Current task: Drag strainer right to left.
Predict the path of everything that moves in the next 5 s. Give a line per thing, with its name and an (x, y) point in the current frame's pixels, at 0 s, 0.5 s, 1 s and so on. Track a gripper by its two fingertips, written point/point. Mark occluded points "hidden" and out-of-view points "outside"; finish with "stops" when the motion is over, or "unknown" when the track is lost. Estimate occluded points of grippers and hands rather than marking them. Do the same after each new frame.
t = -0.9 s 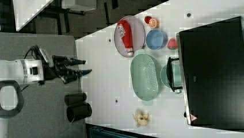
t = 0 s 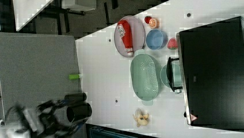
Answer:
green oval strainer: (145, 77) (145, 77) (145, 77) (145, 77) (144, 77) (142, 78) (136, 80) (129, 83) (123, 86) (116, 83) (110, 84)
black robot gripper: (75, 99)/(88, 119) (111, 87)/(119, 105) (140, 78)/(144, 94) (146, 76)/(149, 91) (146, 74)/(149, 89) (140, 72)/(143, 86) (134, 75)/(136, 89) (128, 78)/(130, 91) (122, 80)/(124, 94) (113, 77)/(115, 90) (108, 77)/(109, 90)

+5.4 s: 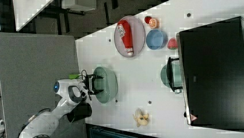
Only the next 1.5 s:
black robot gripper: (103, 78)/(104, 90) (89, 79)/(90, 94) (76, 81)/(75, 97) (68, 82)/(67, 99)

